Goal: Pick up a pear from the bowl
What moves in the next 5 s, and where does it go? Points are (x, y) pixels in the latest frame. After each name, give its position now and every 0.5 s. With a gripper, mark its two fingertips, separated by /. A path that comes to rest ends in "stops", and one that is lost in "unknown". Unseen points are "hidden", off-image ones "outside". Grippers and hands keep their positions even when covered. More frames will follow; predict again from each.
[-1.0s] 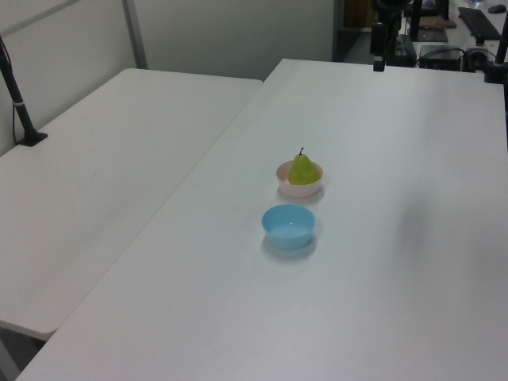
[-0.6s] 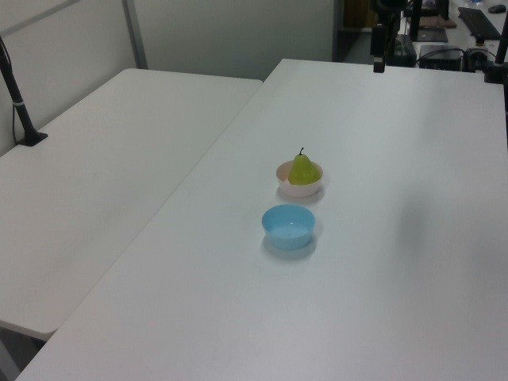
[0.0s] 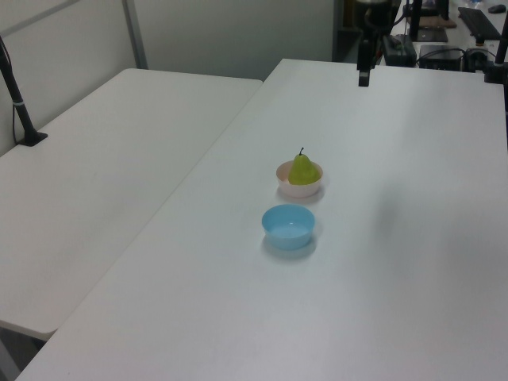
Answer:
green pear: (303, 172) (303, 172) (303, 172) (303, 172) (303, 172) (303, 173) (302, 172) (303, 147) (312, 128) (318, 120) (320, 134)
gripper: (369, 70)/(363, 86) (342, 99)/(335, 116) (333, 121)/(326, 138) (325, 136)/(318, 154) (307, 154)/(302, 173) (302, 167)/(298, 184) (299, 168)/(296, 181) (300, 140)/(296, 152) (309, 123)/(303, 134) (319, 115)/(312, 126) (320, 127)/(313, 138)

